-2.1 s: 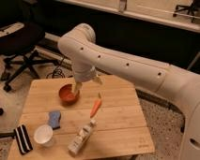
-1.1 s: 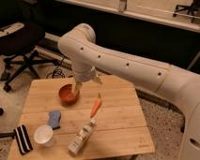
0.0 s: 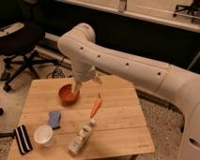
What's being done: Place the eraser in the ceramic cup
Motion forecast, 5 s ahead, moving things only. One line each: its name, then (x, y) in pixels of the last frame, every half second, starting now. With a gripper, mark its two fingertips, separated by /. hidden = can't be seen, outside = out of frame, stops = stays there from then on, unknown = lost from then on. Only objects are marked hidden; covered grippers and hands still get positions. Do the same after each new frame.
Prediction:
robot's right gripper: (98, 85)/(74, 96) (81, 81)/(56, 95) (57, 87)/(31, 104) (34, 102)/(7, 122) (23, 110)/outside (24, 117)/outside (23, 123)/outside (27, 124)/(5, 144) (26, 128)/(4, 148) (25, 133)/(4, 155) (24, 134)/(9, 150)

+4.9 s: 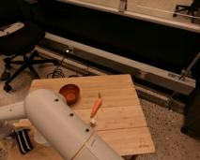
black and white striped eraser: (23, 139) (21, 129) (17, 119) (15, 111) (23, 112) (31, 115) (36, 120) (34, 125) (32, 128) stops
robot's right gripper: (24, 136)/(7, 154) (19, 124)/(13, 128) (15, 119)/(13, 120) (1, 104)/outside (14, 104)/(12, 105) (25, 108)/(23, 110) (32, 116)/(31, 117) (28, 123)/(27, 124) (27, 124)/(26, 126) (29, 122)/(28, 123) (31, 119)/(30, 120)

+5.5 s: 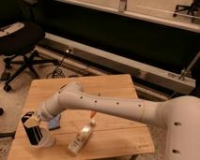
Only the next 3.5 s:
black and white striped eraser: (32, 128) (36, 123) (38, 123) (37, 127) (36, 127) (35, 128) (36, 130) (39, 135)
robot's right gripper: (29, 124)/(28, 125) (32, 118)/(31, 119) (34, 119)/(33, 120) (30, 123)/(29, 125) (26, 124)/(25, 125) (33, 121)/(25, 134) (37, 116)/(24, 140) (37, 116)/(24, 141)

